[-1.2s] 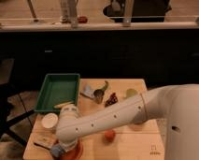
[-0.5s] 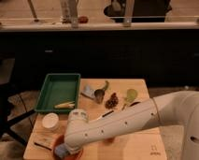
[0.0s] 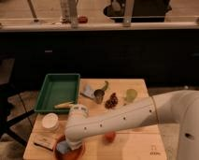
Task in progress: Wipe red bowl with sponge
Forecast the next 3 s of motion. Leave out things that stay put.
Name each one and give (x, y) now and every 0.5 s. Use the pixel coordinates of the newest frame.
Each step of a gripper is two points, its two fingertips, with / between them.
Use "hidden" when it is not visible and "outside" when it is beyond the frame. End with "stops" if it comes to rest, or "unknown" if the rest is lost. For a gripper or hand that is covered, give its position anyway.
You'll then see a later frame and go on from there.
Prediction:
blue sponge: (64, 147) (61, 153) (58, 158) (60, 155) (61, 151) (61, 152) (60, 156)
robot gripper: (65, 144)/(69, 150) (62, 149)/(66, 155) (59, 154)/(64, 158) (61, 151)/(65, 156) (63, 148)/(67, 153) (63, 148)/(67, 154) (62, 152)/(66, 157)

